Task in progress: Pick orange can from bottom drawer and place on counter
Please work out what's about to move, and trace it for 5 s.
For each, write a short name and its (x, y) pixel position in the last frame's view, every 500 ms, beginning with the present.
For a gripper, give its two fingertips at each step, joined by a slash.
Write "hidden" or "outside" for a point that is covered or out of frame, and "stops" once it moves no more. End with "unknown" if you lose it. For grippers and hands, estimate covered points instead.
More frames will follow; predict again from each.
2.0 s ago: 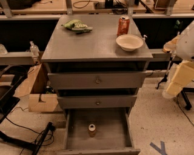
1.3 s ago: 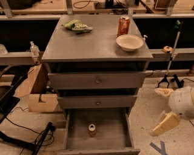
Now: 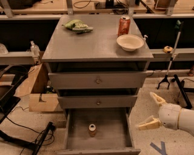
robot gripper: (150, 93)/(136, 127) (138, 96)/(125, 127) (126, 98)/(114, 127) (118, 107)/(109, 134) (117, 109)/(107, 135) (115, 110)/(105, 136) (109, 112)/(100, 137) (104, 114)/(95, 138) (99, 114)/(92, 137) (94, 117)/(88, 138) (90, 121)/(86, 136)

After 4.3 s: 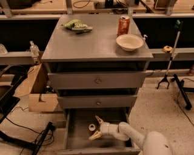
orange can: (92, 130) (92, 131) (91, 131) (91, 129) (92, 128) (95, 121) (98, 107) (101, 87) (102, 78) (101, 70) (99, 50)
robot gripper: (96, 116)/(89, 139) (91, 120)/(86, 137) (88, 124)/(85, 134) (88, 122)/(86, 131) (88, 120)/(86, 130) (89, 112)/(88, 123) (92, 97)/(90, 107) (95, 77)/(92, 86) (96, 68)/(92, 76) (95, 59)/(90, 67) (94, 39)/(90, 46)

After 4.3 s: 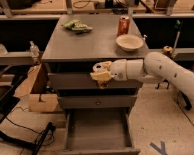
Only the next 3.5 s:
orange can: (101, 76) (100, 57) (98, 37) (95, 23) (89, 25) (87, 28) (85, 30) (85, 30)
robot gripper: (95, 65)/(91, 74) (94, 46)/(90, 53) (93, 26)/(89, 32) (90, 13)/(87, 16) (84, 15)/(81, 19) (81, 19)/(78, 22) (80, 21)/(76, 24) (78, 21)/(75, 25)

